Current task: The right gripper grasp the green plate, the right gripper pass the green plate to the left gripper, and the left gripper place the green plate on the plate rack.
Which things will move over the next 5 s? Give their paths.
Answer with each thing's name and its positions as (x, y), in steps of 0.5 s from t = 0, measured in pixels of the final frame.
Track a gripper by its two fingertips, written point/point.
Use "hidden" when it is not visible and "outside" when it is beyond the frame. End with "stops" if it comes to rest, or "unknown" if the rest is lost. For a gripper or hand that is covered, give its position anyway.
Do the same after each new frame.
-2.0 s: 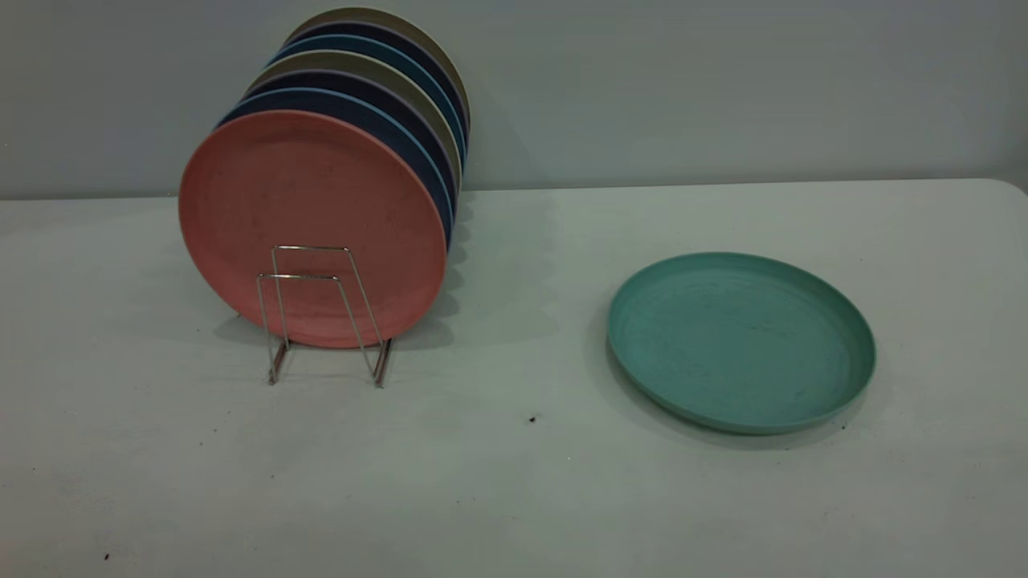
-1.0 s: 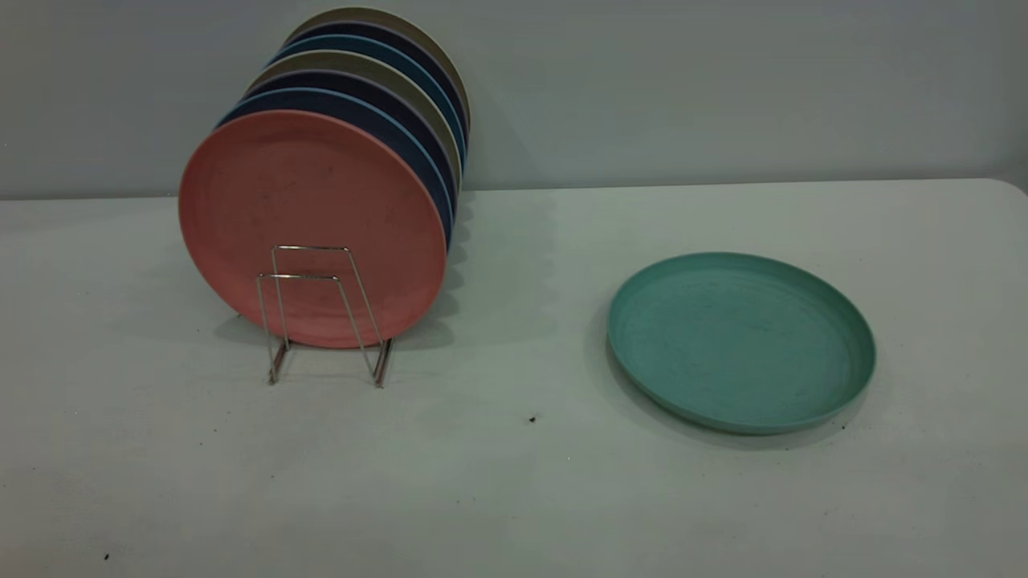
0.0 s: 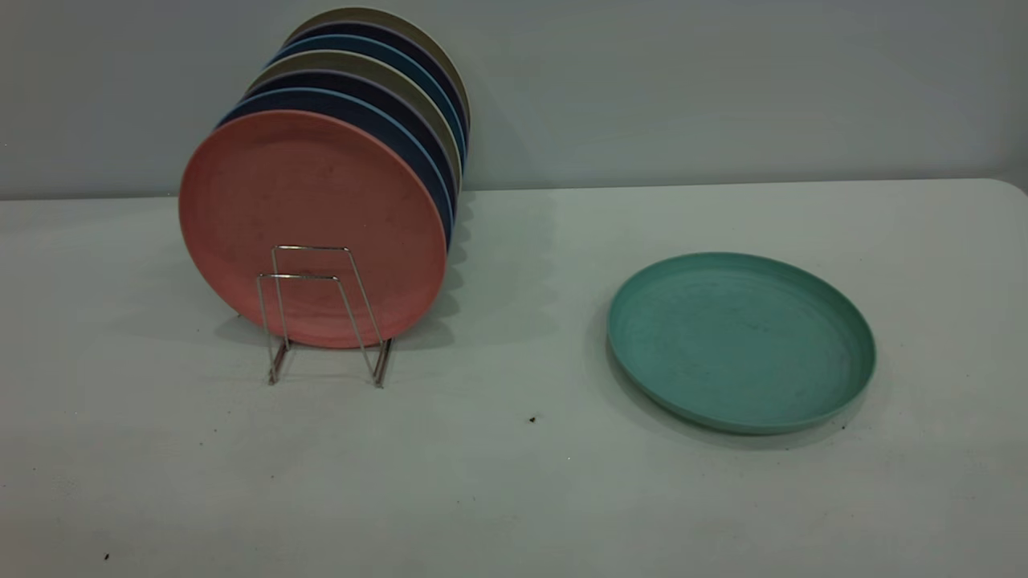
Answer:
green plate: (740, 342) (740, 342) (740, 342) (740, 342) (740, 342) (735, 342) (724, 332) (765, 315) (639, 334) (474, 316) (387, 313)
robot's left gripper: outside outside outside/(13, 117) outside/(34, 130) outside/(34, 131) outside/(35, 133) outside/(37, 131) (143, 226)/(186, 192) (263, 275)/(298, 238) (286, 312)/(320, 276) (306, 290)/(315, 279)
robot's right gripper: outside outside (1013, 108)/outside (872, 216)/(915, 250) (880, 298)/(916, 331) (834, 347)/(868, 380) (827, 368)/(829, 370) (879, 296)/(880, 296) (758, 292)/(760, 292) (610, 279)/(611, 280) (528, 252)/(536, 257)

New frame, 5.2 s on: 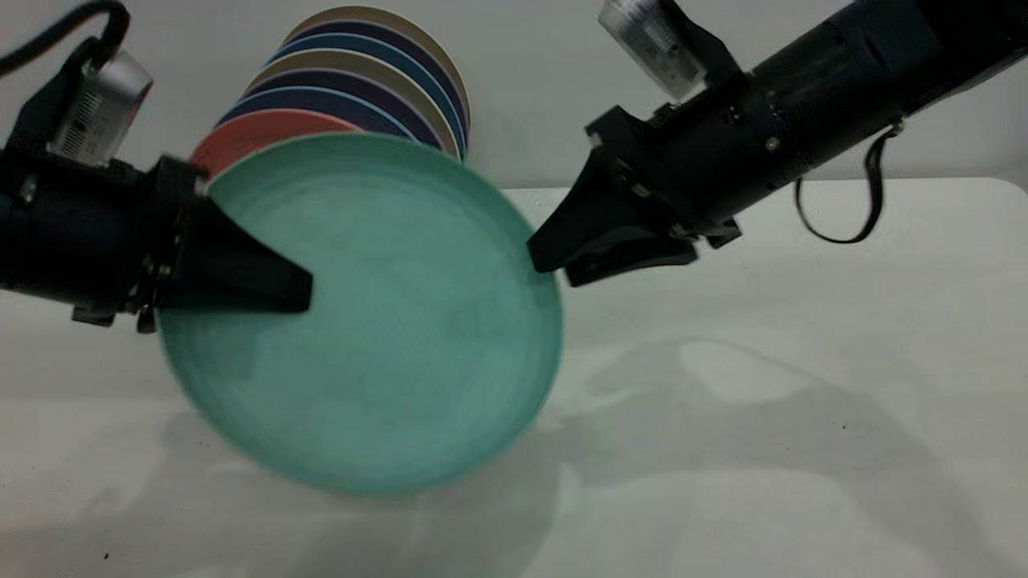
green plate: (360, 313) (265, 333) (210, 220) (204, 102) (233, 124) (256, 173) (278, 233) (294, 257) stops
robot's left gripper: (298, 301)/(307, 293) (240, 271)/(243, 282) (206, 131)/(200, 147) (205, 8)/(203, 26) (248, 43)/(245, 60) (267, 105)/(264, 121) (278, 146)/(275, 162) (281, 133)/(272, 176) (268, 73)/(258, 127) outside outside
robot's right gripper: (535, 255)/(561, 269) (687, 193)/(724, 237) (778, 210)/(808, 243) (783, 215)/(815, 245) (784, 216)/(816, 246) (786, 221)/(819, 250) (787, 223)/(820, 252) (787, 223)/(820, 252) (787, 224)/(820, 252) (805, 239)/(842, 267) (1006, 117)/outside

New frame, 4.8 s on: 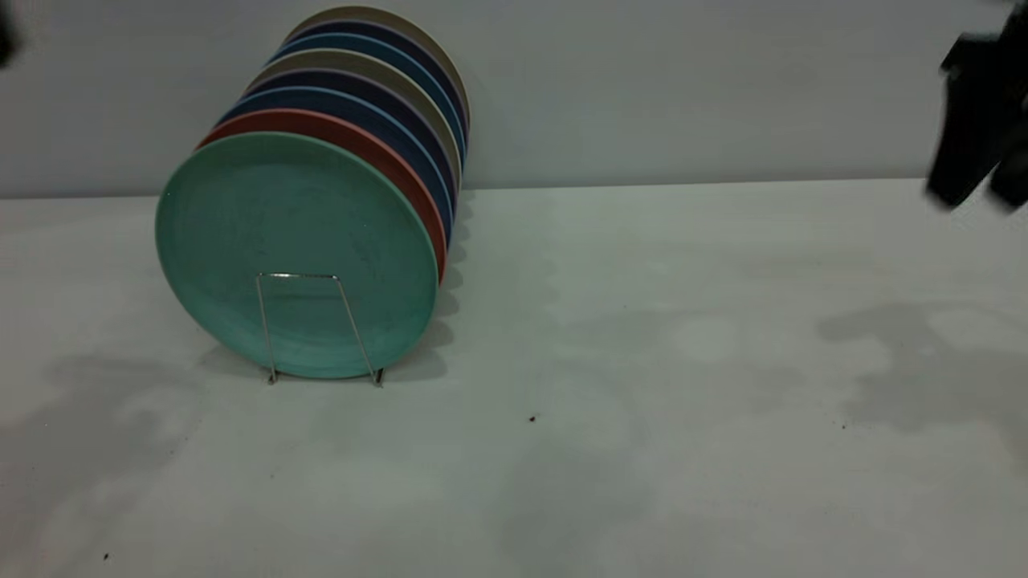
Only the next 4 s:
robot's left gripper: outside/(16, 48) outside outside outside outside outside outside outside outside
robot's right gripper: (932, 201)/(988, 205) outside outside outside outside outside outside outside outside

